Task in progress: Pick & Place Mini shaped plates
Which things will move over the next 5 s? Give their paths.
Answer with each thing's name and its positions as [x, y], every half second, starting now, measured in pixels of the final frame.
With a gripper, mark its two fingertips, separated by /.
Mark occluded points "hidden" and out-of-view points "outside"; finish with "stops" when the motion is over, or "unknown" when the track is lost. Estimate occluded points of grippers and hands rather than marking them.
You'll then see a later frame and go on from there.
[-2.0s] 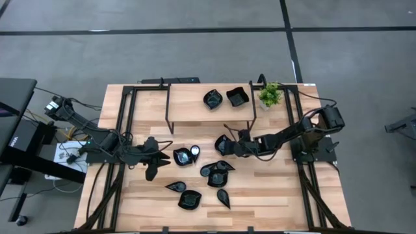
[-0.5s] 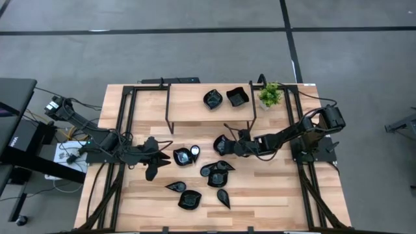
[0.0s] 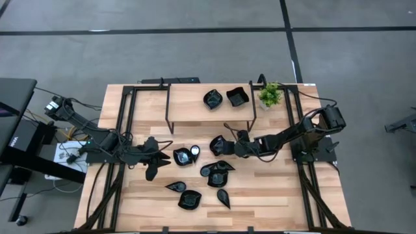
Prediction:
black leaf-shaped dish: [218, 146] [217, 146] [217, 146] [217, 146] [217, 146] [217, 146] [216, 146] [214, 148] [210, 143] [209, 134] [213, 109]
robot's right gripper: [224, 147]/[226, 147] [224, 145]/[226, 145] [226, 147]/[231, 146] [226, 144]/[231, 144] [221, 148]/[226, 148] [222, 147]/[225, 147] [223, 147]/[224, 147] [221, 147]/[221, 147] [213, 150]/[213, 150] [214, 130]/[214, 130] [223, 104]/[223, 104]

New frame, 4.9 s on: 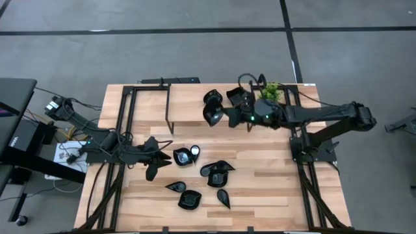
black leaf-shaped dish: [213, 112] [210, 96] [210, 95] [212, 97] stops
robot's left gripper: [171, 159]/[172, 163] [171, 159]/[172, 163] [171, 160]/[172, 164] [171, 160]/[172, 164] [171, 160]/[172, 164] [171, 160]/[172, 164] [171, 160]/[172, 164] [170, 163]/[170, 167] [172, 169]/[173, 173] [174, 167]/[174, 172] [179, 165]/[179, 170]
robot's right gripper: [221, 109]/[221, 109] [218, 90]/[218, 90] [217, 89]/[217, 89] [220, 94]/[220, 94] [221, 95]/[222, 95] [221, 94]/[223, 94] [219, 94]/[222, 93] [220, 103]/[223, 100] [226, 161]/[226, 156] [219, 169]/[219, 165] [231, 144]/[231, 140]

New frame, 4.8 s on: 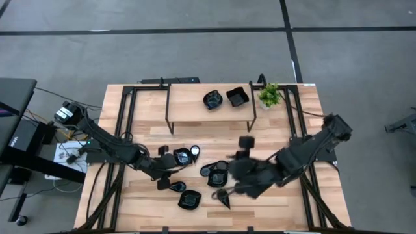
robot's left gripper: [178, 167]/[179, 171] [179, 162]/[181, 166] [184, 167]/[185, 171] [181, 176]/[181, 181] [180, 177]/[180, 181] [177, 173]/[176, 177] [172, 168]/[170, 172] [170, 167]/[169, 170] [170, 167]/[169, 170] [170, 167]/[169, 170] [174, 162]/[172, 166]
robot's right gripper: [226, 158]/[226, 154] [228, 140]/[229, 136] [224, 140]/[225, 137] [229, 173]/[230, 169] [224, 179]/[225, 176] [217, 169]/[218, 166] [216, 170]/[217, 166] [217, 169]/[218, 166] [218, 172]/[219, 169] [232, 183]/[232, 179] [228, 193]/[228, 189]

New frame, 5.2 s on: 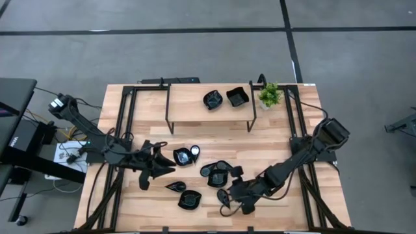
black leaf-shaped dish: [218, 178] [218, 178] [218, 178] [218, 178] [218, 178] [218, 178] [217, 179] [215, 179] [208, 177] [202, 156] [203, 136]
robot's right gripper: [228, 193]/[227, 189] [224, 189]/[222, 187] [226, 185]/[224, 183] [226, 185]/[224, 183] [225, 185]/[223, 183] [224, 185]/[223, 184] [224, 185]/[224, 185] [223, 186]/[223, 186] [215, 185]/[215, 185] [211, 170]/[211, 170] [209, 128]/[209, 128]

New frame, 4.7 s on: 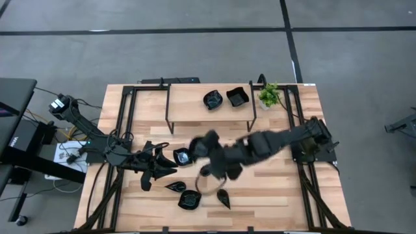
black leaf-shaped dish: [200, 147] [205, 129] [210, 111] [213, 99] stops
robot's right gripper: [208, 154]/[208, 154] [213, 121]/[213, 121] [219, 101]/[219, 101] [221, 104]/[220, 104] [220, 103]/[220, 103] [220, 102]/[219, 101] [220, 103]/[219, 101] [217, 112]/[217, 110] [228, 137]/[226, 135] [246, 157]/[244, 156] [233, 120]/[233, 118]

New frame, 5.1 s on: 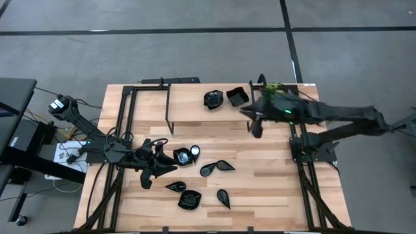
robot's right gripper: [239, 113]/[239, 111] [242, 109]/[243, 107] [220, 112]/[221, 110] [208, 113]/[208, 111] [208, 113]/[208, 111] [212, 111]/[212, 107] [215, 109]/[215, 105] [217, 107]/[218, 103] [220, 101]/[221, 97] [221, 103]/[222, 99] [217, 112]/[218, 108]

